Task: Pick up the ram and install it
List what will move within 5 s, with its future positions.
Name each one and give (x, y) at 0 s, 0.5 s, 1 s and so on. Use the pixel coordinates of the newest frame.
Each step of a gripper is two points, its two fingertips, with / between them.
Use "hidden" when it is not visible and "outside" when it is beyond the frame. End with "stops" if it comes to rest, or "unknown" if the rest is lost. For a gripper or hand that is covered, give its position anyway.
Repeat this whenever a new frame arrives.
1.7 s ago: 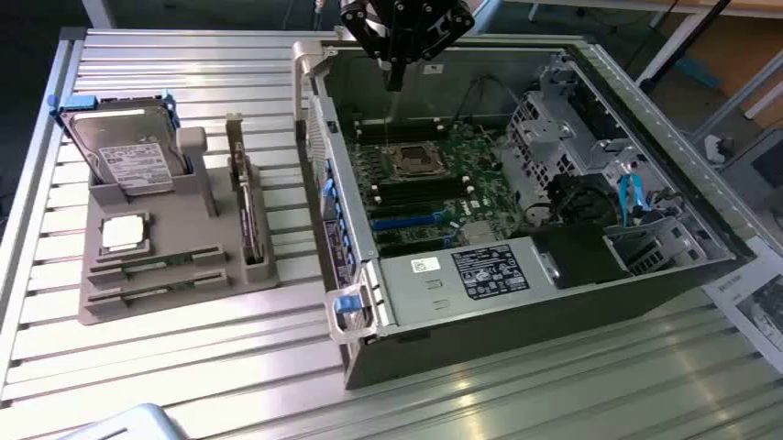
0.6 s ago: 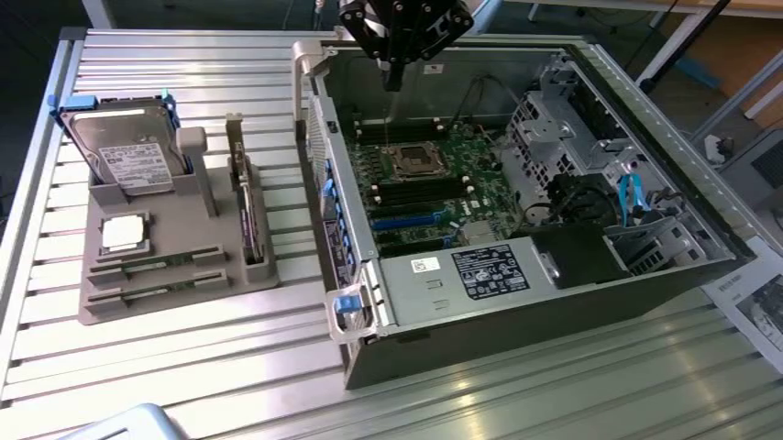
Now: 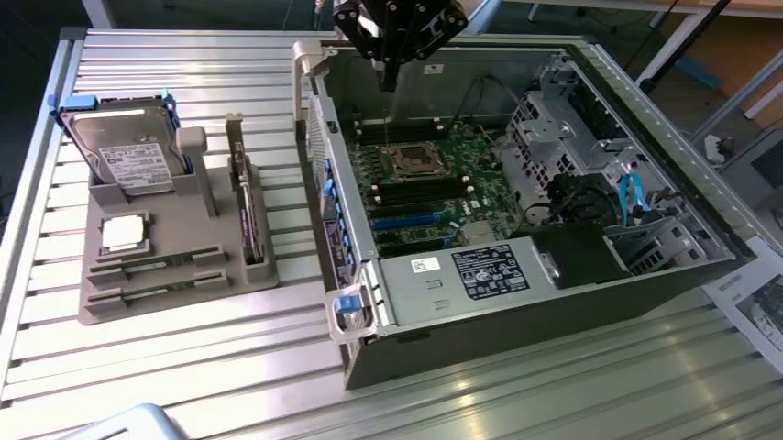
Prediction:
gripper: (384, 90)/(391, 90) (380, 91)/(387, 91) (372, 92)/(379, 92) (362, 92)/(369, 92) (355, 92)/(363, 92) (348, 92)/(356, 92) (340, 93)/(348, 93) (329, 93)/(336, 93) (318, 93)/(325, 93) (307, 94)/(315, 94) (297, 94)/(304, 94)

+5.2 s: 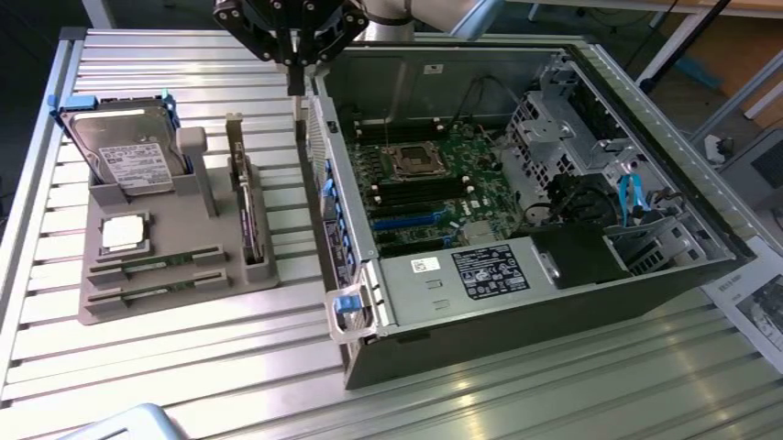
gripper: (292, 94)/(300, 94) (282, 95)/(289, 95) (270, 96)/(278, 96) (258, 97)/(266, 97) (247, 97)/(255, 97) (237, 97)/(245, 97) (228, 98)/(236, 98) (216, 98)/(225, 98) (205, 98)/(213, 98) (193, 99)/(202, 99) (180, 99)/(189, 99)

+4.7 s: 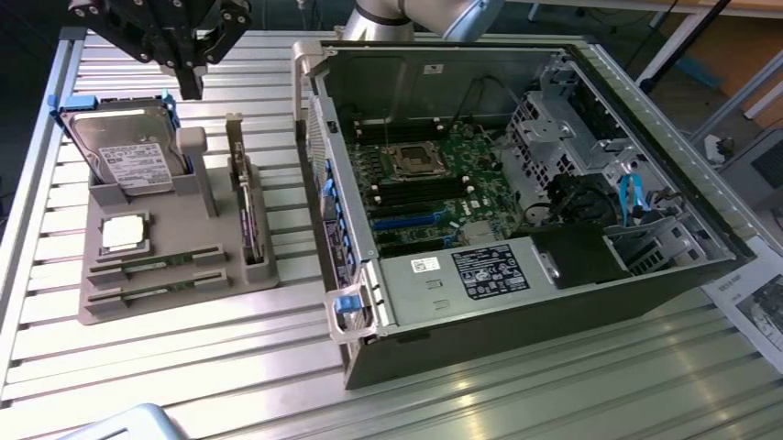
gripper: (188, 99)/(197, 99) (175, 100)/(183, 100) (160, 100)/(169, 100) (144, 100)/(153, 100) (134, 101)/(142, 101) (129, 102)/(137, 102) (127, 104)/(135, 104) (125, 111)/(134, 110) (124, 120)/(132, 119) (123, 128)/(132, 127) (122, 135)/(131, 134)

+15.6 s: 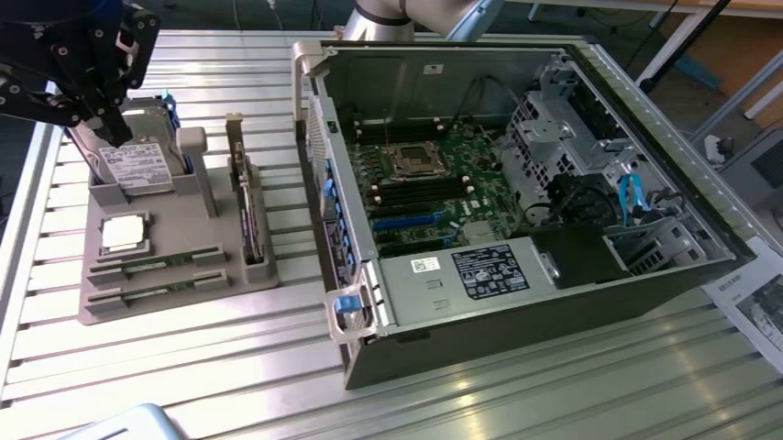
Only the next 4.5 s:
gripper: (117, 144)/(125, 141) (117, 145)/(124, 141) (116, 145)/(123, 141) (115, 145)/(121, 141) (114, 146)/(119, 141) (112, 147)/(117, 141) (111, 147)/(114, 141) stops

